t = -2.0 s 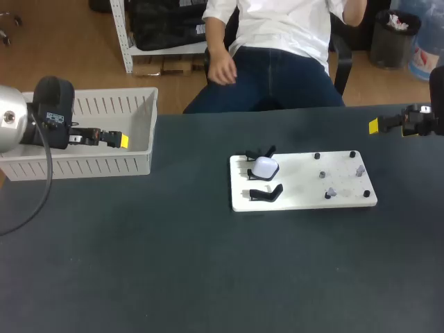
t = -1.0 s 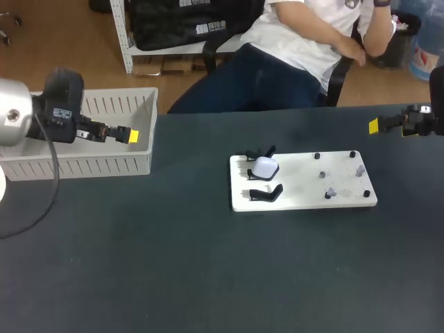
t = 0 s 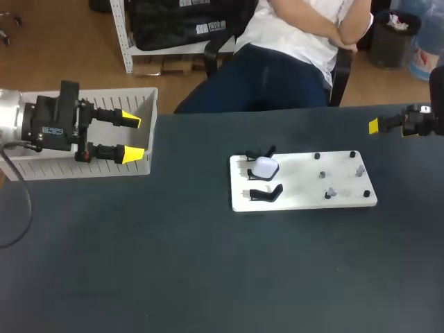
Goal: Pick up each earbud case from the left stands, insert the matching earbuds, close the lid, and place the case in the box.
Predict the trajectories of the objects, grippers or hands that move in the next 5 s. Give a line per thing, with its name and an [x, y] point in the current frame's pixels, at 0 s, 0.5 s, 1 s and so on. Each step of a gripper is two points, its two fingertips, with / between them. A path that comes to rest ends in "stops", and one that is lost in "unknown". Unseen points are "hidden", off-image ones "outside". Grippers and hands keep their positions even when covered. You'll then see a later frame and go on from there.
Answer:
robot's left gripper: [139, 123]/[142, 152] [156, 130]/[157, 160] [192, 139]/[195, 170] [217, 146]/[220, 174] [229, 149]/[233, 176] [231, 147]/[236, 174] [249, 152]/[254, 179] [258, 156]/[263, 179] [262, 161]/[265, 177] [264, 163]/[267, 177] [263, 166]/[265, 177]

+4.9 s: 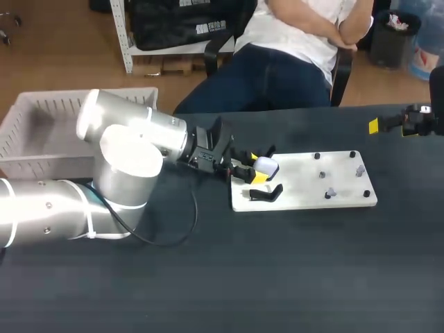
lavender earbud case: [265, 167] [266, 166] [263, 157] [266, 145] [294, 131] [309, 128] [310, 129] [311, 130] [304, 126] [298, 121] [297, 121]
robot's left gripper: [263, 165]/[266, 177] [263, 167]/[265, 174] [262, 162]/[263, 168] [266, 146]/[266, 154] [294, 133]/[295, 140] [309, 129]/[310, 137] [314, 131]/[314, 139] [314, 135]/[315, 143] [304, 131]/[305, 138] [299, 125]/[300, 132] [299, 124]/[301, 132]
robot's right gripper: [373, 130]/[403, 132] [373, 130]/[403, 132] [373, 130]/[403, 132] [373, 130]/[403, 132] [340, 137]/[370, 136] [326, 140]/[354, 140] [326, 138]/[353, 138] [328, 134]/[356, 133] [342, 136]/[372, 133] [359, 156]/[393, 151] [362, 161]/[398, 154]

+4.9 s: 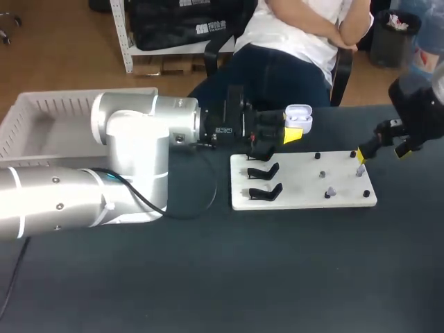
lavender earbud case: [298, 120] [291, 123] [289, 125] [287, 126] stops
robot's left gripper: [300, 124]/[301, 132] [293, 127]/[294, 135] [287, 131]/[288, 138] stops
robot's right gripper: [363, 161]/[398, 155] [362, 162]/[399, 155] [362, 169]/[401, 162] [368, 170]/[408, 159] [359, 170]/[396, 157] [352, 176]/[386, 162] [355, 176]/[377, 167] [358, 176]/[374, 169] [355, 176]/[369, 171] [358, 175]/[371, 171] [359, 175]/[367, 172]

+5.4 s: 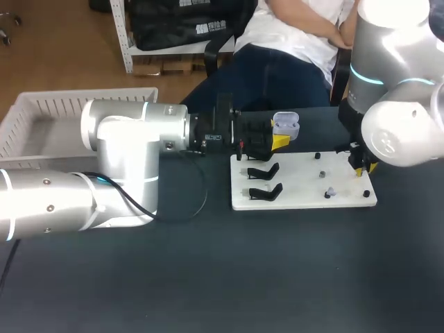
lavender earbud: [364, 169] [366, 150] [367, 141] [357, 136] [345, 131] [333, 127] [311, 116] [294, 117] [290, 120] stops
robot's right gripper: [361, 173]/[368, 171] [364, 154]/[372, 152] [364, 142]/[372, 140] [354, 136]/[363, 136] [334, 134]/[342, 137] [331, 131]/[339, 136] [310, 115]/[317, 118] [293, 116]/[300, 119] [289, 119]/[296, 122] [291, 122]/[299, 124] [292, 123]/[299, 126]

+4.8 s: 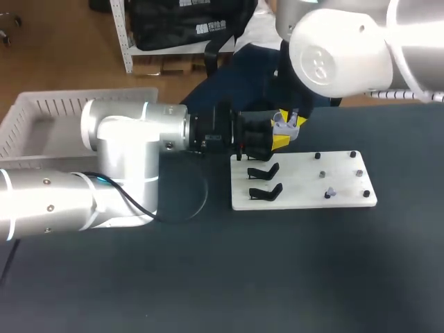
robot's right gripper: [292, 122]/[299, 125] [291, 124]/[298, 127] [291, 127]/[298, 130] [287, 125]/[299, 130] [275, 114]/[305, 124] [290, 131]/[337, 146] [296, 134]/[343, 150] [315, 158]/[362, 173] [320, 178]/[364, 193] [322, 189]/[358, 201] [320, 193]/[347, 203]

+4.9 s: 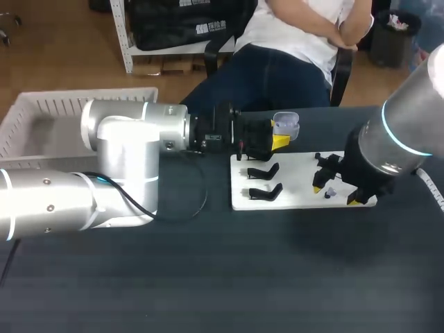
robot's right gripper: [320, 192]/[349, 202] [325, 197]/[345, 203] [325, 195]/[344, 202] [323, 194]/[338, 200] [325, 195]/[338, 199] [325, 195]/[336, 199] [326, 196]/[333, 198] [328, 192]/[334, 194] [335, 180]/[342, 183] [329, 160]/[336, 161] [313, 143]/[319, 142]

